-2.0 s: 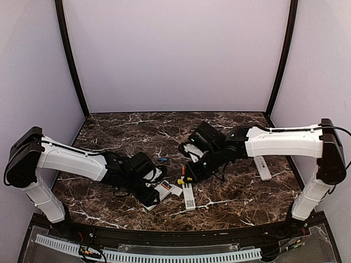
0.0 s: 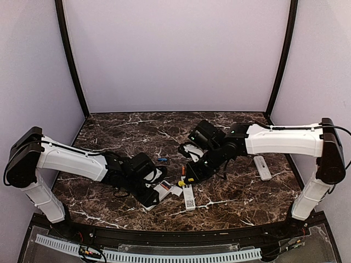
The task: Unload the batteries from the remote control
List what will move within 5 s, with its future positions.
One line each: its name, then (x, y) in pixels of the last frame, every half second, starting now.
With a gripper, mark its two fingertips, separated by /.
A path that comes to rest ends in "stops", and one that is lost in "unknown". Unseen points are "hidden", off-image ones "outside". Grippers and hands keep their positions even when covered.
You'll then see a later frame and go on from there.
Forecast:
white remote with exposed batteries: (158, 195) (158, 195) (158, 195) (156, 196) (155, 196) (155, 196) (149, 196) (141, 198) stops
yellow-handled screwdriver: (183, 182) (181, 182) (179, 182) (179, 181) (179, 181) (178, 183) (182, 176) (179, 177) (173, 181) (165, 184) (162, 188)
robot's left gripper: (149, 195)/(158, 203) (149, 195)/(158, 202) (149, 195)/(158, 203) (147, 195)/(157, 203) (147, 195)/(156, 203) (147, 195)/(156, 203) (139, 194)/(150, 201) (132, 198)/(146, 204) (133, 189)/(151, 191) (136, 183)/(145, 182) (135, 190)/(142, 189)
robot's right gripper: (186, 182)/(189, 181) (185, 182)/(187, 181) (182, 182)/(184, 181) (181, 182)/(183, 182) (182, 182)/(184, 182) (179, 184)/(181, 184) (188, 174)/(190, 174) (183, 178)/(185, 177) (177, 182)/(180, 182) (167, 184)/(170, 184) (164, 189)/(167, 189)

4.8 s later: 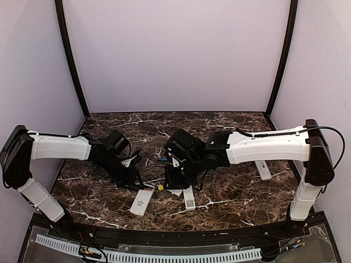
yellow-handled screwdriver: (162, 187) (162, 188) (161, 188) (161, 188) (161, 188) (161, 187) (160, 187) (160, 188) (161, 186) (170, 178) (178, 179)
robot's left gripper: (136, 189)/(144, 188) (135, 192)/(142, 191) (136, 193)/(141, 193) (136, 194)/(140, 194) (137, 194)/(140, 194) (137, 194)/(140, 194) (137, 194)/(140, 194) (137, 194)/(140, 194) (137, 194)/(140, 194) (142, 175)/(150, 174) (147, 177)/(157, 178)
robot's right gripper: (165, 188)/(168, 188) (165, 190)/(168, 190) (163, 189)/(166, 189) (164, 189)/(167, 188) (163, 189)/(167, 188) (163, 188)/(166, 188) (163, 189)/(166, 188) (162, 189)/(166, 188) (161, 189)/(163, 189) (175, 176)/(178, 177) (182, 179)/(185, 179)

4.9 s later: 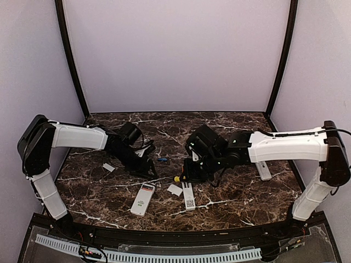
white remote with exposed batteries: (143, 199) (143, 199) (143, 199) (145, 200) (149, 200) (151, 199) (151, 199) (151, 199) (150, 199) (147, 192) (144, 182)
yellow-handled screwdriver: (178, 179) (179, 178) (179, 178) (179, 177) (178, 176) (181, 178) (185, 177) (188, 174) (191, 172) (192, 171) (192, 170)
robot's left gripper: (148, 177)/(157, 177) (140, 177)/(154, 183) (142, 180)/(156, 187) (136, 179)/(152, 186) (123, 185)/(140, 190) (125, 196)/(141, 199) (137, 184)/(152, 190) (149, 191)/(161, 201) (149, 192)/(159, 204) (142, 189)/(153, 196) (138, 175)/(151, 175)
robot's right gripper: (182, 179)/(184, 179) (183, 178)/(186, 178) (183, 178)/(186, 179) (183, 177)/(185, 177) (181, 176)/(184, 176) (186, 181)/(189, 181) (187, 178)/(190, 179) (192, 173)/(195, 174) (194, 173)/(197, 174) (196, 170)/(198, 171) (196, 170)/(198, 170)

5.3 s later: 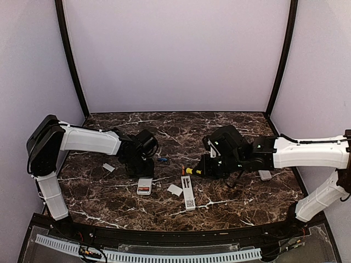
yellow-handled screwdriver: (191, 171) (186, 177) (169, 185) (162, 187) (161, 188) (160, 189) (160, 189) (159, 189) (159, 189) (158, 188) (152, 181)
robot's left gripper: (140, 176)/(153, 176) (139, 175)/(158, 173) (136, 172)/(147, 171) (138, 176)/(147, 176) stops
robot's right gripper: (194, 172)/(197, 172) (189, 178)/(191, 179) (169, 187)/(172, 187) (164, 188)/(166, 188) (163, 189)/(165, 190) (162, 190)/(165, 190) (162, 190)/(165, 191) (162, 190)/(165, 190) (161, 189)/(164, 189) (160, 188)/(163, 188) (153, 182)/(155, 182)

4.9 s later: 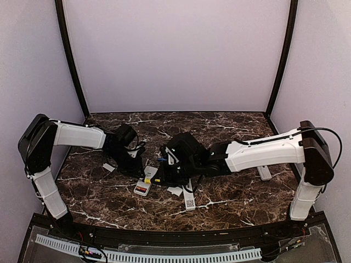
yellow-handled screwdriver: (150, 180) (162, 183) (162, 183) (159, 183) (159, 182) (159, 183) (159, 184) (160, 185) (165, 178) (170, 178) (167, 176)
robot's left gripper: (141, 178)/(145, 177) (141, 178)/(145, 177) (141, 178)/(145, 177) (141, 177)/(145, 177) (142, 177)/(145, 177) (142, 177)/(146, 177) (142, 177)/(146, 177) (143, 176)/(147, 176) (139, 179)/(148, 178) (136, 188)/(146, 187) (135, 188)/(146, 187)
robot's right gripper: (153, 182)/(155, 182) (164, 184)/(167, 185) (162, 180)/(165, 179) (161, 183)/(163, 182) (164, 182)/(166, 181) (163, 183)/(165, 182) (162, 183)/(165, 182) (163, 184)/(165, 184) (168, 177)/(170, 177) (175, 178)/(177, 178) (171, 176)/(173, 176)

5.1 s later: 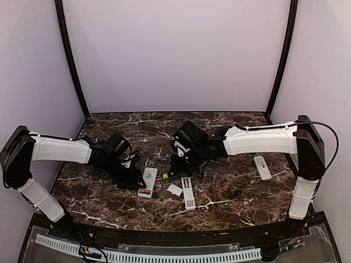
yellow-handled screwdriver: (167, 175) (162, 173) (167, 174) (166, 181) (164, 186) (162, 187) (160, 187) stops
robot's left gripper: (135, 188)/(145, 187) (133, 184)/(143, 181) (135, 179)/(144, 177) (137, 179)/(143, 178) stops
robot's right gripper: (170, 175)/(172, 175) (165, 173)/(167, 173) (171, 177)/(173, 177) (168, 189)/(171, 189) (166, 187)/(169, 187) (165, 187)/(168, 187) (163, 188)/(166, 187) (154, 186)/(157, 186) (161, 189)/(164, 189) stops

